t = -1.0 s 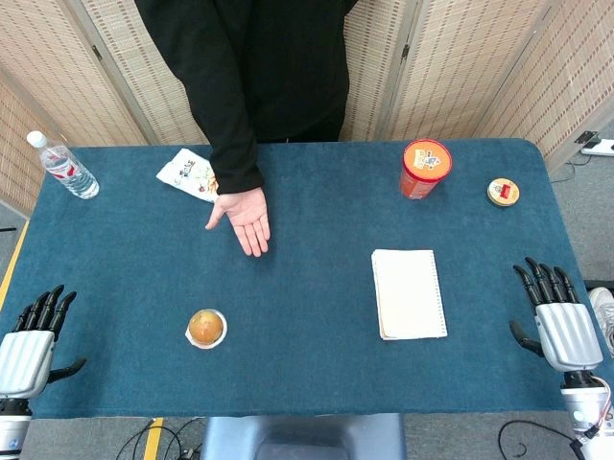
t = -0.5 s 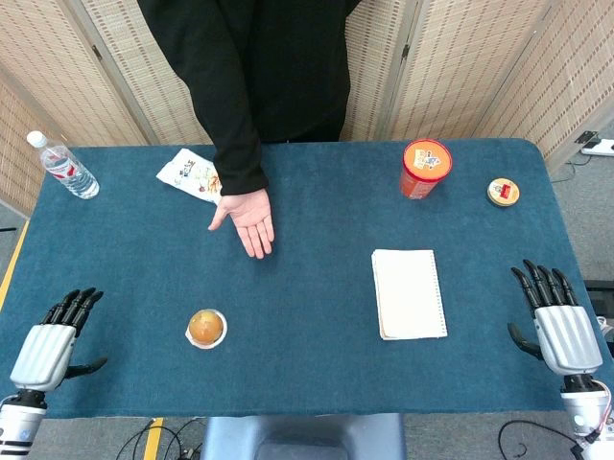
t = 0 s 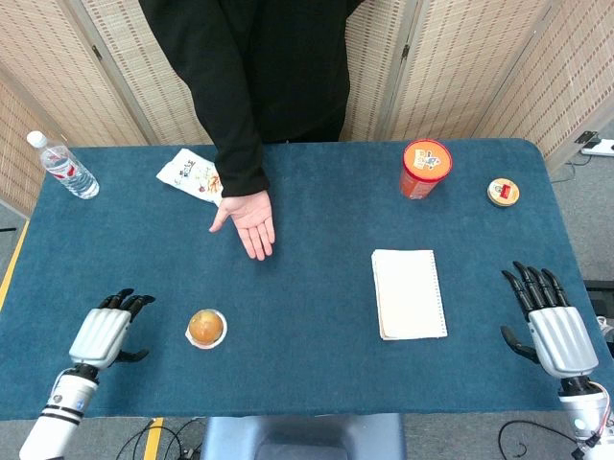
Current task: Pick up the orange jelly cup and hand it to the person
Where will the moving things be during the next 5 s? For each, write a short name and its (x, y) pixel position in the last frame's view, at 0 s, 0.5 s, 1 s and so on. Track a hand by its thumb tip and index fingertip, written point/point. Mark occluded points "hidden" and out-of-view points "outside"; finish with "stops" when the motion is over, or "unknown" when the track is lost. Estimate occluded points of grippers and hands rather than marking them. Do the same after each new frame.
orange jelly cup: (206, 329) (206, 329) (206, 329) (207, 330) (208, 327) (218, 298) (255, 273) (252, 252) (245, 238) (243, 236) (242, 234)
left robot hand: (148, 352)/(154, 299) (190, 341)/(201, 292) (208, 344)/(219, 302) (210, 346)/(218, 310) (216, 339)/(217, 312) (226, 312)/(228, 284) (263, 287)/(268, 259) (258, 267)/(262, 237) (248, 257)/(254, 219) (239, 279)/(262, 219) (191, 315)/(206, 250)
right robot hand: (502, 327)/(503, 271) (509, 326)/(511, 269) (513, 326)/(517, 269) (515, 326)/(520, 270) (526, 327)/(536, 269) (555, 329)/(578, 271) (549, 327)/(566, 268) (545, 322)/(561, 263) (544, 318)/(560, 260) (539, 325)/(553, 266) (540, 331)/(554, 272)
human hand: (210, 231)/(252, 258) (205, 230)/(248, 258) (201, 230)/(242, 259) (196, 231)/(236, 260) (191, 232)/(231, 261) (189, 234)/(229, 263) (193, 240)/(231, 267) (199, 240)/(235, 267) (202, 240)/(237, 266) (206, 241)/(234, 261) (207, 241)/(232, 257)

